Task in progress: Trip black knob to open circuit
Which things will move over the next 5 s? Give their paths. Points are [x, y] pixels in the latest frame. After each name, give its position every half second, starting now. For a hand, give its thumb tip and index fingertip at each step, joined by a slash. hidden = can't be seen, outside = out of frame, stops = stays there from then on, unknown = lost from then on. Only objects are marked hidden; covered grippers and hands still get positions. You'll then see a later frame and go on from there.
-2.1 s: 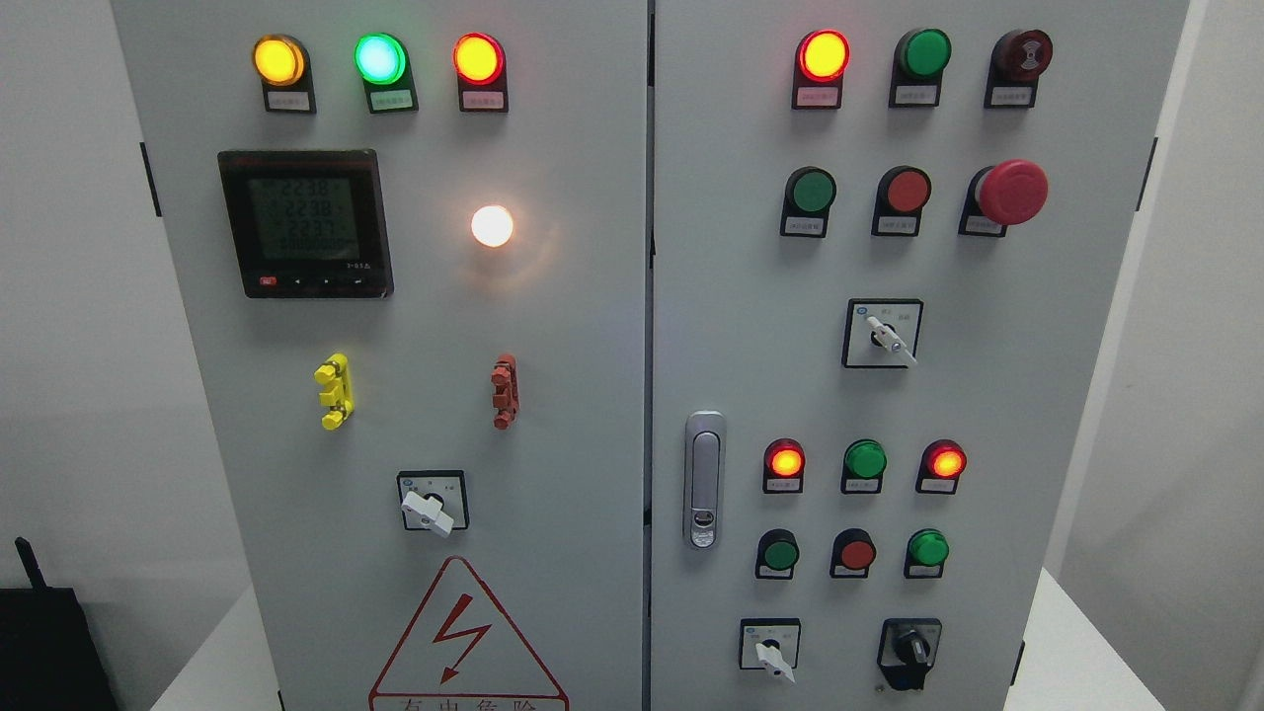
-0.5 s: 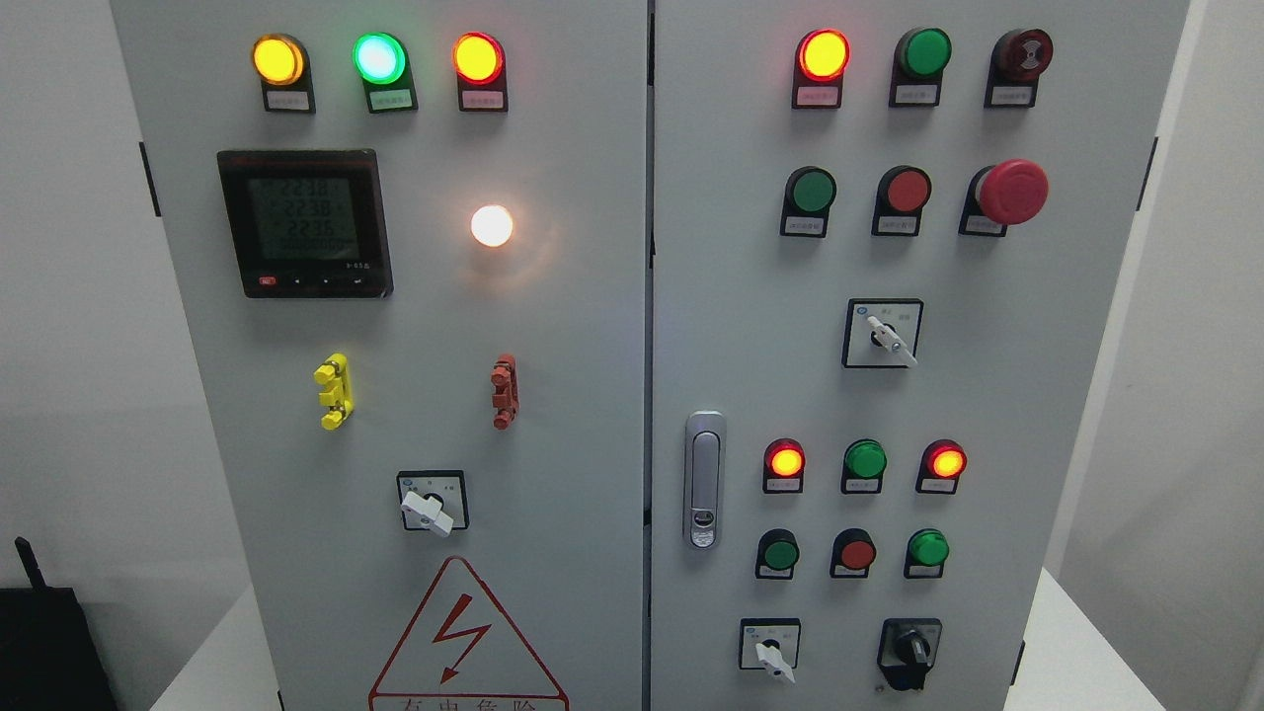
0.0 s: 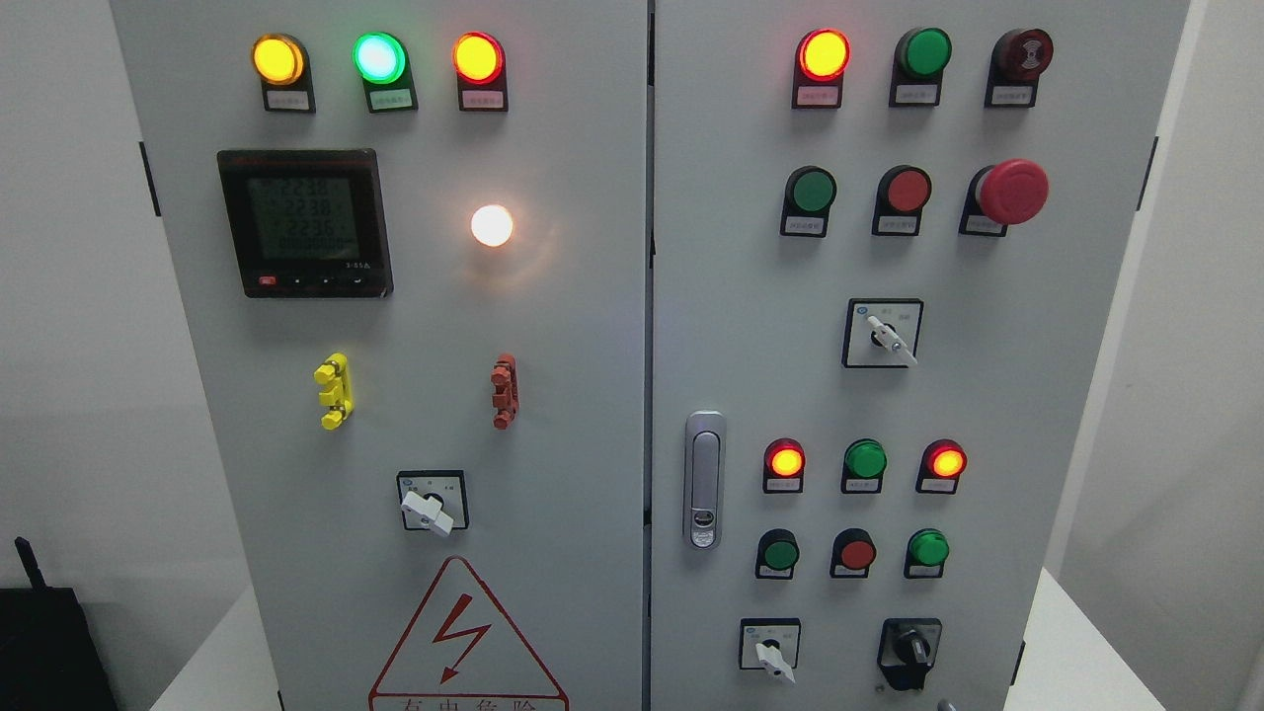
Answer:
robot hand: [944, 709]/[942, 705] [942, 709]/[940, 683] [938, 709]/[934, 674] [929, 709]/[926, 674] [924, 709]/[922, 675] [922, 709]/[918, 675] [921, 709]/[917, 675] [920, 709]/[916, 675] [918, 709]/[914, 676] [913, 709]/[909, 678] [904, 709]/[900, 679]

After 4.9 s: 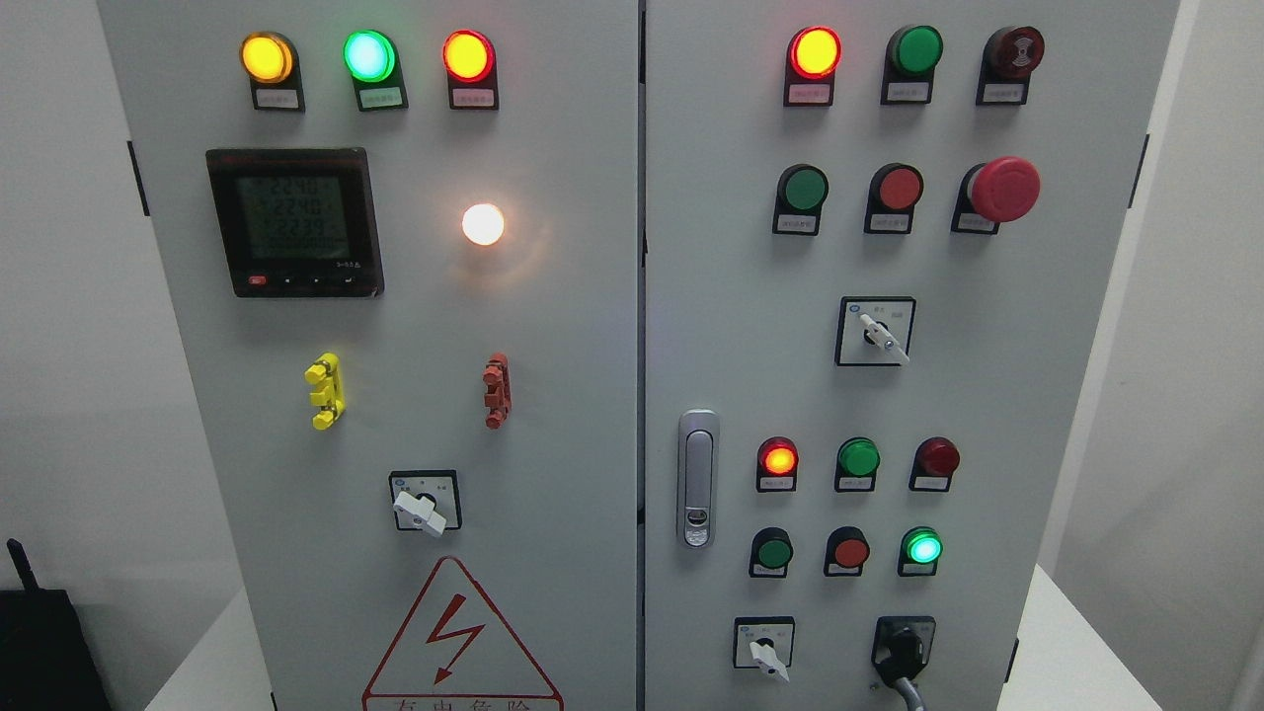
robot hand: [905, 709]/[901, 679] [902, 709]/[898, 679] [902, 709]/[898, 679] [906, 709]/[902, 679] [912, 709]/[908, 680] [916, 709]/[912, 681] [918, 709]/[914, 681] [918, 709]/[914, 681] [917, 709]/[914, 681] [924, 709]/[920, 681] [931, 709]/[928, 682]

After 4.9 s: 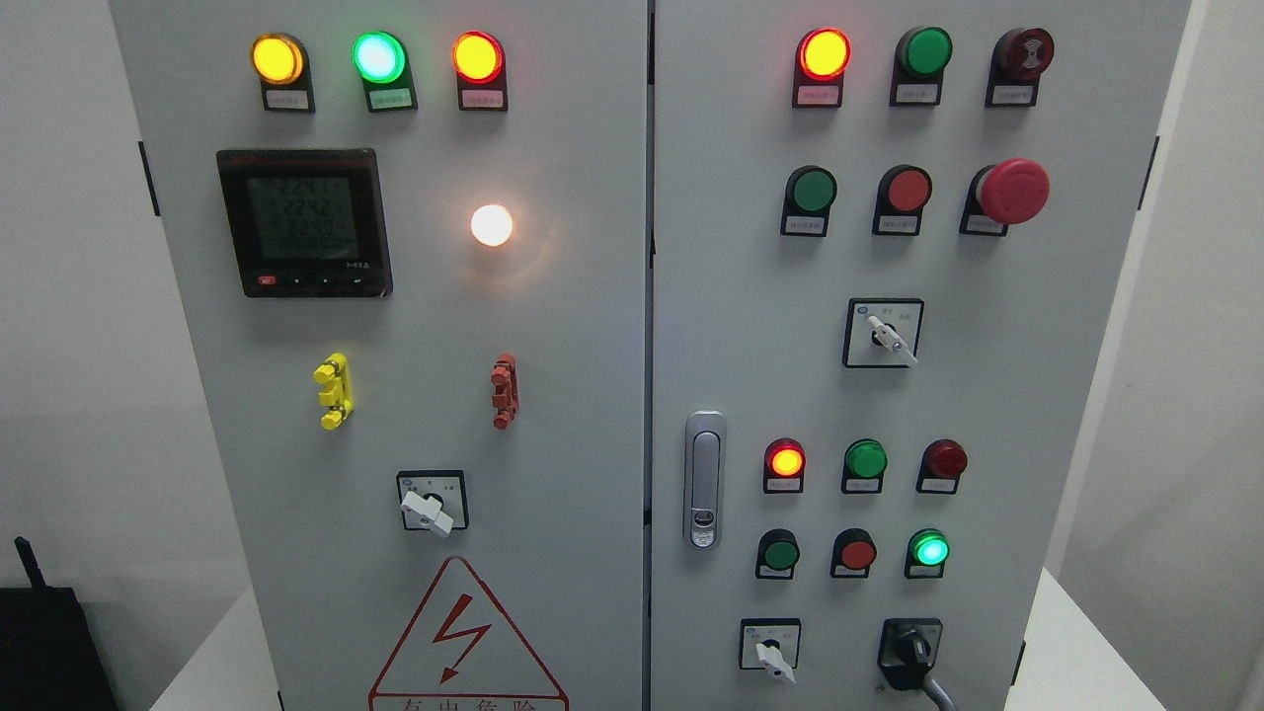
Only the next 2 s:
robot hand: [930, 709]/[926, 679] [937, 709]/[934, 692] [944, 709]/[942, 705] outside outside

